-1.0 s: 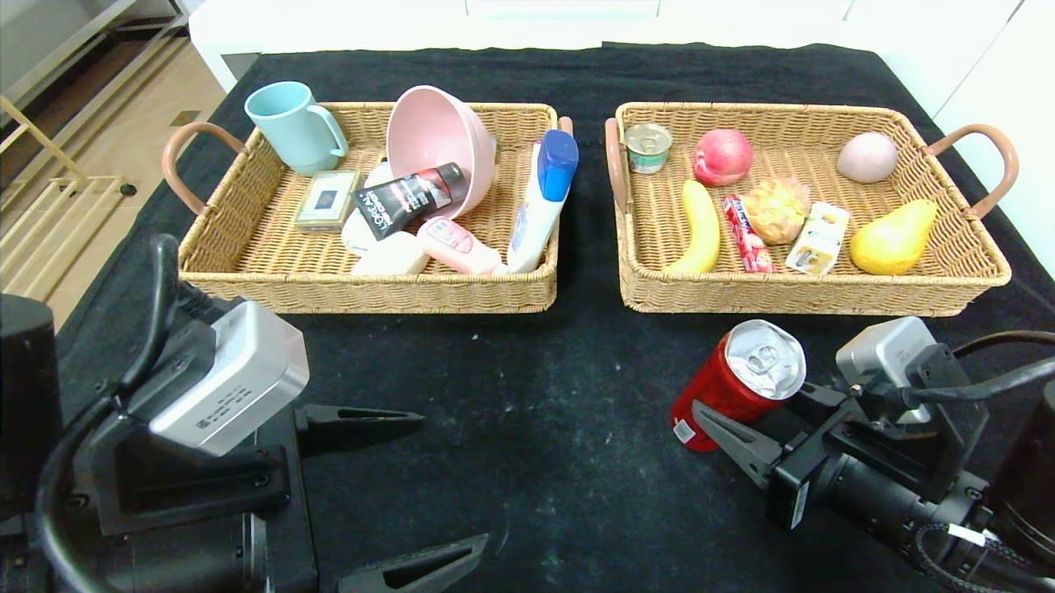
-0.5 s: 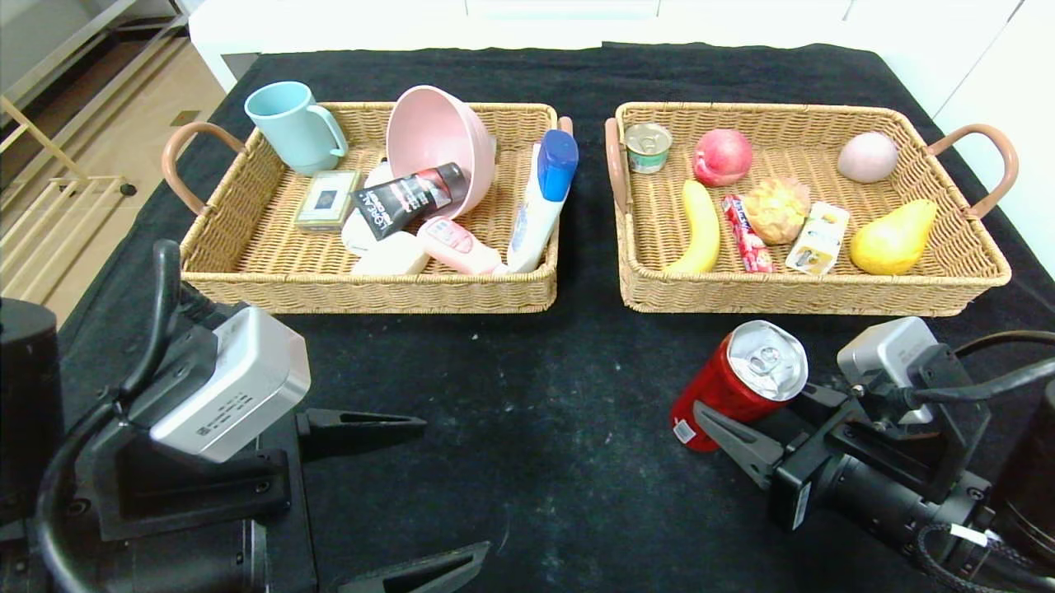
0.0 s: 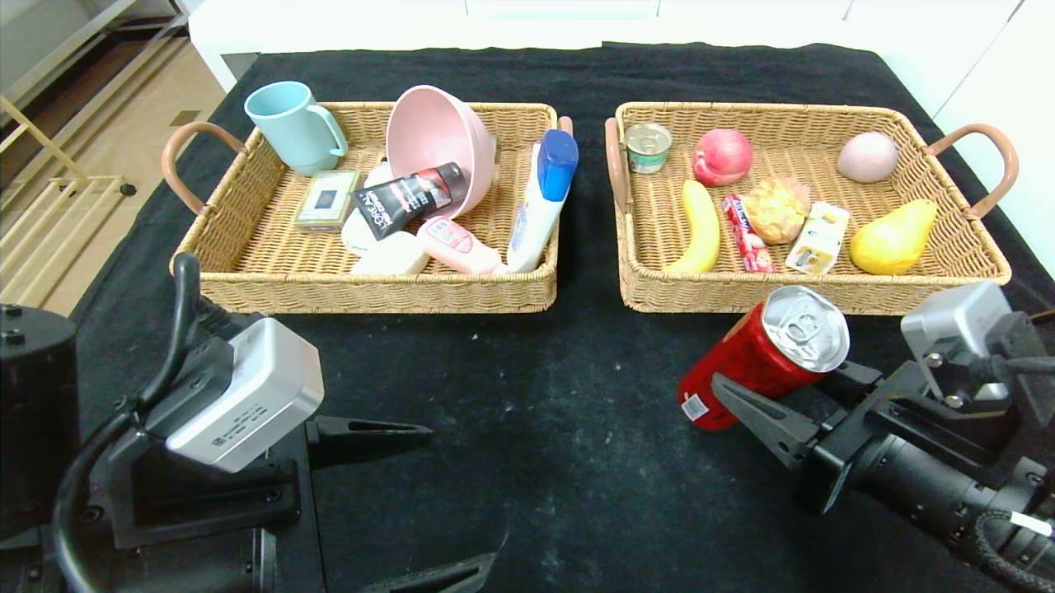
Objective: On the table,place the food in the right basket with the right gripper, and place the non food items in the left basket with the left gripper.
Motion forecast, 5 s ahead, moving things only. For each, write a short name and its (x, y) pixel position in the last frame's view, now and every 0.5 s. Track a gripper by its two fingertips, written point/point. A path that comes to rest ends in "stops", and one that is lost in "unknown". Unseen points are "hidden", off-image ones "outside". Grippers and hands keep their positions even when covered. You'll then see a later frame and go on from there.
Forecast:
red soda can: (760, 359) (827, 271) (852, 226) (836, 172) (778, 142) (753, 157) (750, 163) (768, 203) (786, 243) (793, 259) (793, 259)
left gripper: (433, 432)/(498, 553) (438, 437)/(501, 560) (438, 437)/(501, 561) (435, 429)/(497, 553) (432, 427)/(495, 552) (430, 427)/(494, 552) (429, 427)/(493, 552) (423, 420)/(487, 546) (418, 414)/(482, 539) (339, 390)/(419, 489) (164, 424)/(254, 491)
right gripper: (712, 377)/(795, 348) (773, 285)/(858, 268) (798, 240)/(881, 226) (786, 182)/(865, 173) (733, 152)/(803, 142) (715, 166)/(783, 153) (710, 168)/(786, 148) (744, 200)/(830, 173) (778, 231)/(874, 198) (858, 289)/(963, 250) (925, 334)/(1035, 293)

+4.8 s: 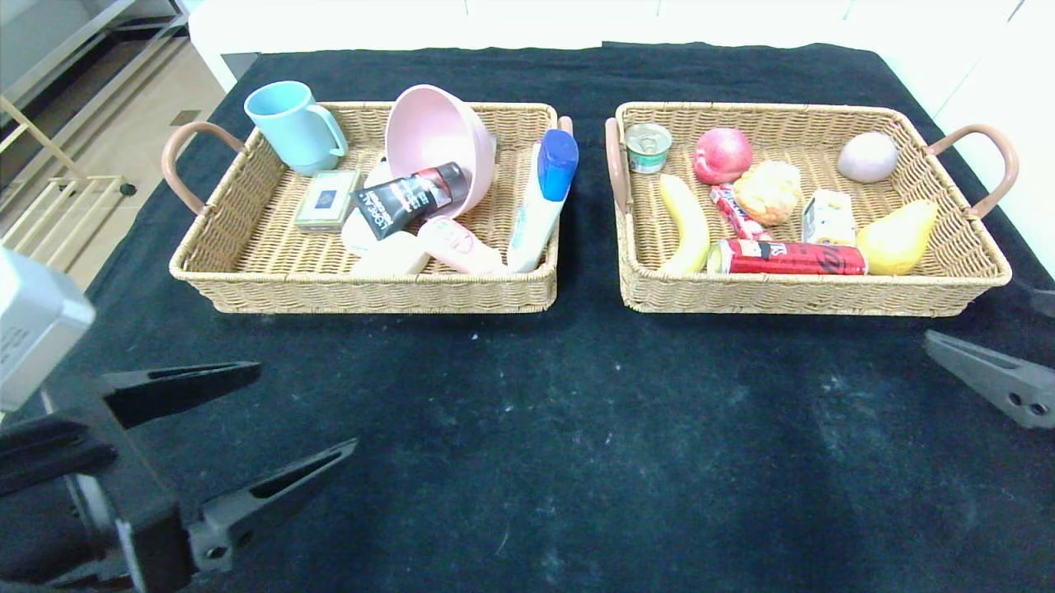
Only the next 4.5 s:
left gripper: (262, 367)/(358, 441) (16, 509)/(98, 567) outside outside outside outside outside outside outside outside

